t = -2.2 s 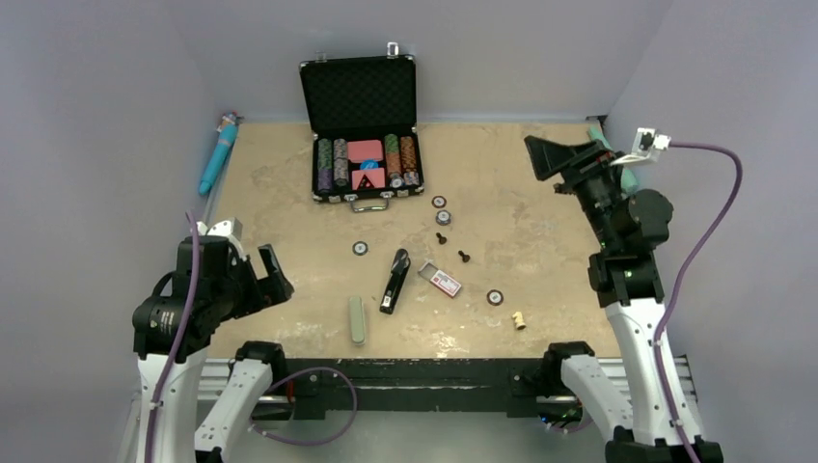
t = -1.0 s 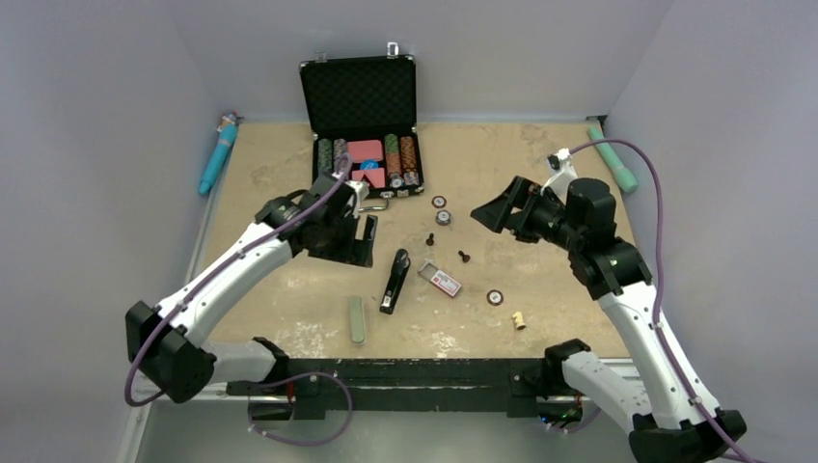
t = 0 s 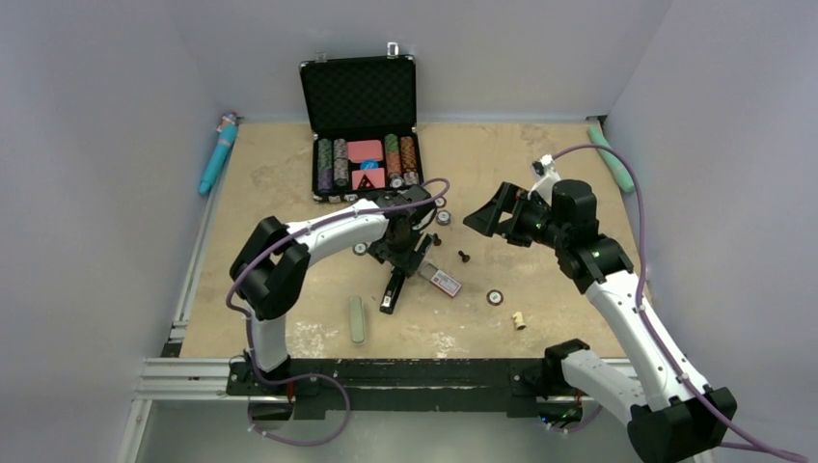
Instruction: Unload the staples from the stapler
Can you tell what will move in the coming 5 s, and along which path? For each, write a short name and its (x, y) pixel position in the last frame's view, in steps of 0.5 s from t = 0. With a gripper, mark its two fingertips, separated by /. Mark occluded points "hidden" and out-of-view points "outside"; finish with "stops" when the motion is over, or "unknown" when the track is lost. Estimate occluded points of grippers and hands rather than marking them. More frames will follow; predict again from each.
black stapler: (395, 281) (388, 281) (386, 274) (389, 273) (393, 274) (396, 252) (396, 238) (397, 233) (398, 230) (399, 227) (399, 222)
robot's left gripper: (384, 262)/(409, 275) (388, 269)/(397, 273) (383, 255)/(394, 259) (373, 265)/(383, 267) (385, 261)/(392, 262) (388, 234)/(394, 234) (389, 219)/(394, 219) (391, 210)/(396, 210) (386, 212)/(399, 209) (384, 218)/(392, 217) (379, 220)/(389, 221)
robot's right gripper: (465, 219)/(492, 226) (466, 221)/(492, 228) (462, 202)/(482, 210) (448, 203)/(456, 199) (439, 211)/(444, 208) (424, 208)/(424, 199) (398, 209)/(397, 201) (390, 205)/(388, 202) (392, 203)/(389, 200) (390, 198)/(387, 197) (390, 182)/(387, 184)

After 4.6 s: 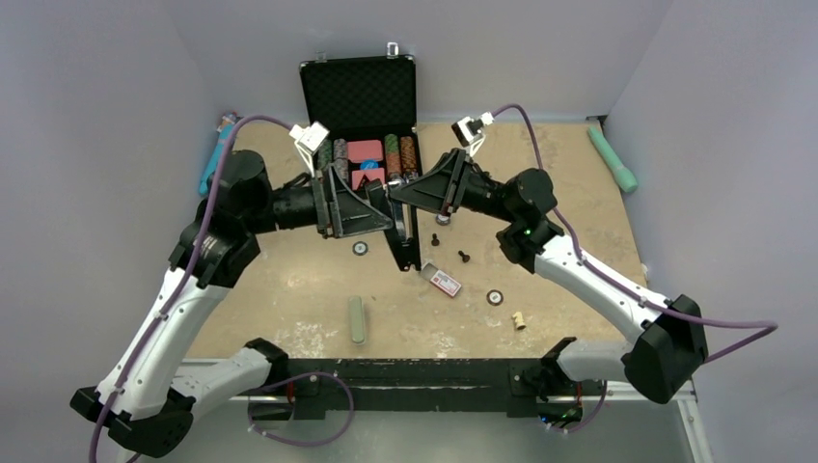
black stapler: (399, 226) (400, 221) (402, 222) (405, 238) (408, 255) (411, 263) (412, 266) (413, 268) (408, 266) (400, 271) (397, 261)
robot's left gripper: (383, 220)/(391, 220) (380, 220)/(390, 220) (393, 213)/(400, 211) (397, 219)/(401, 217) (399, 249)/(404, 244) (403, 261)/(407, 254) (404, 268)/(408, 260) (396, 267)/(400, 259) (387, 267)/(391, 258) (373, 280)/(378, 270) (363, 284)/(367, 276)
robot's right gripper: (391, 192)/(388, 193) (391, 181)/(387, 183) (396, 184)/(393, 187) (394, 191)/(393, 195) (397, 224)/(399, 231) (402, 238)/(406, 247) (406, 245)/(411, 255) (417, 244)/(423, 254) (412, 239)/(419, 250) (410, 244)/(419, 253) (407, 236)/(417, 244)

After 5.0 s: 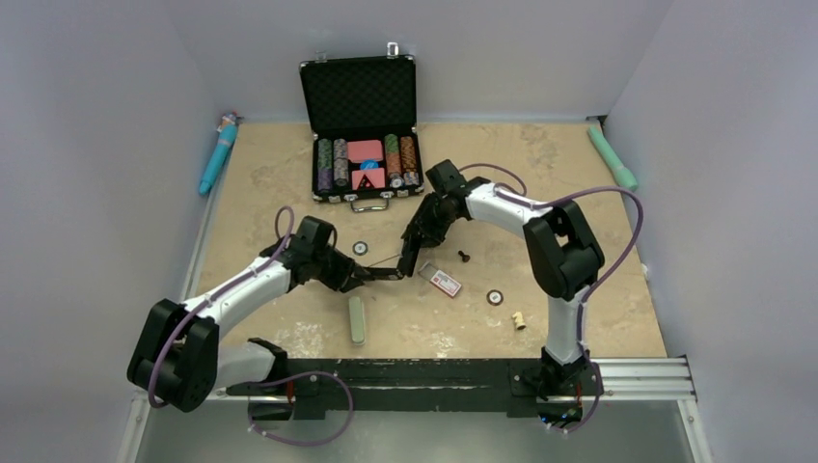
black stapler: (396, 262) (409, 244) (404, 239) (396, 237) (391, 237) (389, 239) (389, 240) (390, 239) (390, 238) (392, 243) (396, 255)
robot's left gripper: (362, 285)/(367, 277) (358, 300)/(358, 300) (356, 269)/(379, 248) (366, 233)/(386, 221) (383, 214)/(391, 210) (382, 214)/(392, 213) (380, 221)/(386, 221) (374, 233)/(381, 233) (379, 223)/(383, 223) (376, 234)/(381, 231) (371, 256)/(374, 249)
robot's right gripper: (406, 237)/(417, 245) (421, 220)/(431, 227) (401, 222)/(412, 227) (381, 209)/(389, 212) (376, 216)/(381, 218) (374, 217)/(378, 219) (374, 220)/(377, 222) (375, 216)/(378, 218) (374, 216)/(377, 218) (378, 216)/(383, 219) (392, 221)/(399, 227)

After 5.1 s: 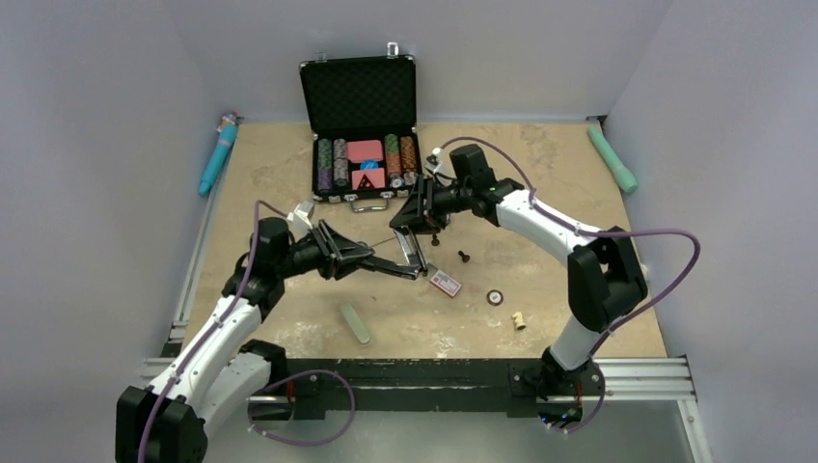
black stapler: (397, 258) (392, 272) (386, 294) (385, 289) (374, 283) (369, 313) (355, 316) (349, 305) stops
small pale green stapler: (354, 322) (354, 322) (354, 322) (354, 322) (354, 322) (358, 324) (360, 325) (359, 325) (358, 325) (358, 325) (336, 337)
red and white staple box: (440, 279) (445, 286) (456, 300) (456, 301) (456, 301) (456, 301) (456, 301) (456, 301) (456, 301) hidden hidden
robot's left gripper: (369, 261)/(373, 253) (358, 284)/(360, 273) (357, 308)/(359, 296) (358, 306)/(357, 293) (348, 304)/(348, 291) (326, 331)/(328, 320) (301, 325)/(305, 314) (297, 304)/(303, 294) stops
robot's right gripper: (393, 224)/(401, 230) (409, 237)/(420, 245) (443, 241)/(443, 241) (435, 242)/(438, 243) (409, 240)/(430, 246) (405, 259)/(425, 266) (410, 263)/(428, 262) (389, 303)/(404, 282) (381, 316)/(393, 288) (377, 324)/(388, 297) (379, 324)/(389, 298)

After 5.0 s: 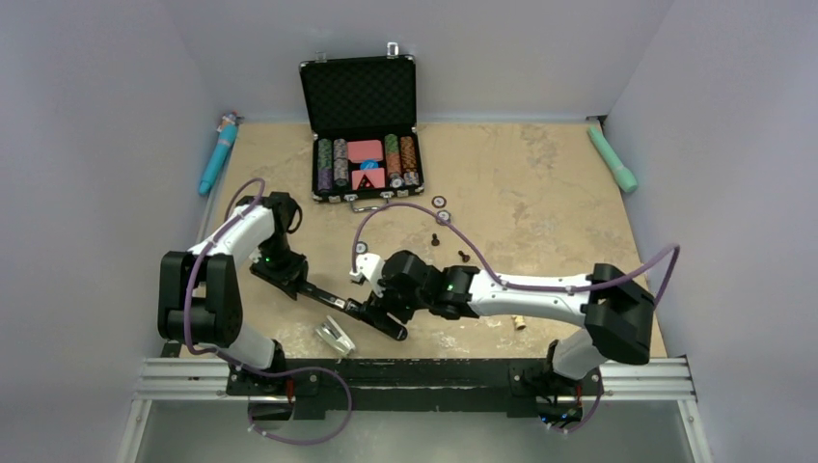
black stapler: (348, 307) (344, 308) (341, 312) (342, 311) (344, 306) (345, 297) (345, 305) (345, 306) (345, 302) (345, 292) (346, 289)
robot's left gripper: (295, 299)/(302, 290) (294, 298)/(301, 289) (293, 299)/(300, 290) (293, 299)/(301, 290) (297, 296)/(303, 287) (297, 281)/(304, 271) (299, 292)/(306, 284) (300, 292)/(307, 284) (301, 288)/(308, 279) (300, 275)/(307, 265) (303, 272)/(310, 263)
robot's right gripper: (378, 323)/(389, 297) (374, 327)/(382, 309) (373, 332)/(385, 307) (368, 342)/(383, 315) (376, 335)/(383, 323) (379, 318)/(386, 306) (371, 322)/(392, 290) (372, 328)/(387, 305) (380, 314)/(380, 314) (377, 328)/(398, 298) (383, 325)/(390, 313)

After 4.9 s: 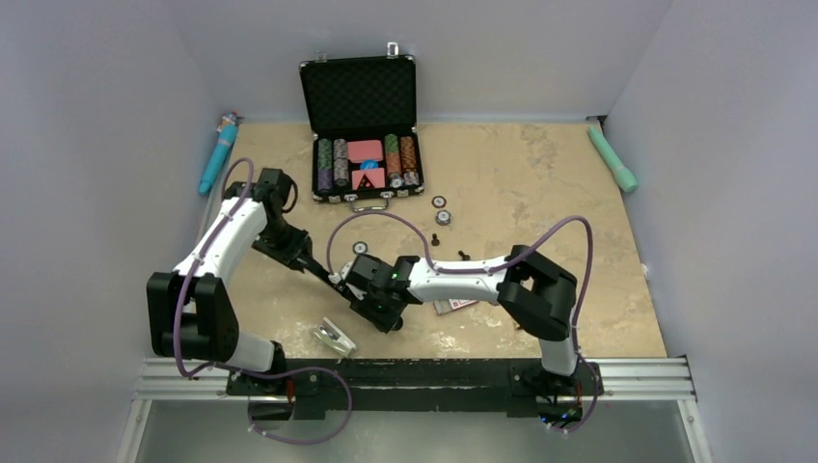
black stapler: (345, 290) (349, 278) (355, 259) (354, 255) (367, 241) (367, 237) (366, 235) (363, 228) stops
small silver staple strip: hidden hidden hidden hidden hidden hidden hidden hidden hidden (417, 298) (412, 317)
robot's left gripper: (302, 272)/(309, 263) (305, 250)/(311, 239) (309, 245)/(315, 233) (319, 262)/(340, 226) (332, 256)/(351, 220) (330, 252)/(350, 219) (331, 245)/(352, 222) (343, 224)/(354, 222) (360, 219)/(367, 224) (366, 215)/(369, 216) (362, 222)/(367, 222)
robot's right gripper: (383, 325)/(390, 314) (388, 298)/(397, 285) (391, 285)/(399, 274) (370, 275)/(376, 266) (372, 240)/(379, 237) (375, 240)/(378, 244) (376, 234)/(376, 239) (376, 219)/(373, 225) (373, 212)/(370, 218) (378, 209)/(374, 214) (375, 206)/(372, 211)

